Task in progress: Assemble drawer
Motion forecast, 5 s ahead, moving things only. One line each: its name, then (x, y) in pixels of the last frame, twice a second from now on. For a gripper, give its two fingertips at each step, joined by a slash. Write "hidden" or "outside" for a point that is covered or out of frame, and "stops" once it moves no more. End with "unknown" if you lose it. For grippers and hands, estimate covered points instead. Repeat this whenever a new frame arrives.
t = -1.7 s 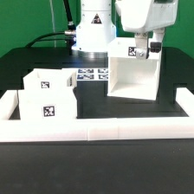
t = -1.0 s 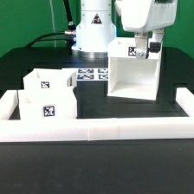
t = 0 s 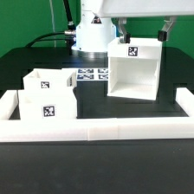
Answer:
white drawer housing: (135, 69) (135, 69) (135, 69) (135, 69) (135, 69) (136, 69) (135, 69) (135, 69) (137, 75) (137, 81) (136, 88)
gripper: (128, 42)/(159, 41) (132, 42)/(166, 42) (136, 37)/(168, 37) (142, 42)/(171, 42) (147, 51)/(176, 52) (155, 52)/(166, 52) (159, 52)/(161, 52) (159, 52)/(161, 52) (162, 57)/(164, 57) (168, 64)/(170, 64) (167, 67)/(169, 67)

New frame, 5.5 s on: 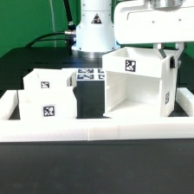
white drawer housing: (140, 85) (146, 85) (163, 87) (167, 88) (168, 90) stops
gripper: (169, 67)/(171, 67) (167, 68)/(169, 68) (176, 70)/(177, 70) (177, 74)/(178, 75) (178, 75)/(181, 77) (169, 62)/(190, 65) (150, 41)/(182, 37) (142, 44)/(180, 39) (127, 49)/(166, 42) (98, 52)/(134, 46) (63, 66)/(98, 62)

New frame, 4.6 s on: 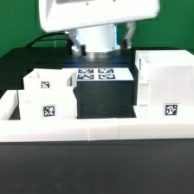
white drawer with knob: (48, 106) (48, 106) (48, 106) (48, 106) (48, 106) (48, 106) (46, 105) (45, 105) (48, 100) (53, 96) (67, 97)
gripper: (89, 54)/(124, 48) (64, 66)/(99, 62) (60, 72)/(94, 67) (54, 94)/(86, 91) (52, 103)/(83, 100) (51, 106)/(81, 104) (63, 105)/(71, 105) (66, 105)/(68, 105) (68, 100)/(70, 100) (71, 94)/(73, 93) (76, 94)/(77, 94)

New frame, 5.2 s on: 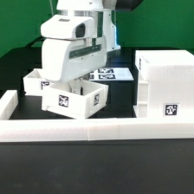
white drawer with knob: (75, 98) (82, 100) (92, 102) (92, 104) (94, 103) (97, 103) (99, 103) (105, 103) (108, 104) (113, 105) (119, 106)
gripper: (78, 95)/(79, 95) (76, 96)/(77, 95) (83, 96)/(84, 95) (85, 95)/(85, 94) (88, 95)/(89, 95) (77, 95)/(77, 95) (89, 96)/(89, 95) (91, 97)/(91, 97) (96, 98)/(96, 97) (100, 99)/(100, 98) (107, 100)/(107, 99)

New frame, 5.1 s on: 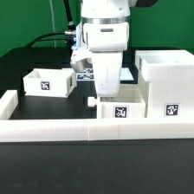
white drawer with knob: (120, 106) (123, 107) (123, 107) (124, 107) (126, 107) (127, 107) (128, 107) (131, 108) (133, 109) stops
gripper: (106, 100)/(106, 99) (108, 100)/(108, 99) (108, 101)/(108, 100) (109, 102)/(109, 101) (110, 102)/(110, 101) (112, 102)/(112, 101) (113, 102)/(113, 102) (115, 103)/(115, 102) (117, 104)/(117, 104) (117, 105)/(117, 104) (123, 100)/(120, 90)

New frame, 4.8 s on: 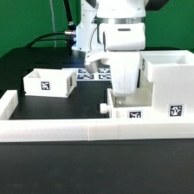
white drawer with knob: (133, 110) (133, 110) (133, 110) (133, 110) (133, 110) (134, 110) (137, 109) (152, 109) (162, 109) (165, 109) (165, 109)
gripper: (121, 104)/(119, 98) (119, 91)/(117, 81) (98, 92)/(98, 83) (80, 106)/(80, 94) (83, 116)/(82, 103) (102, 120)/(99, 106) (103, 120)/(99, 107) (125, 119)/(118, 106) (134, 120)/(127, 106) (138, 119)/(129, 105) (108, 112)/(104, 101)

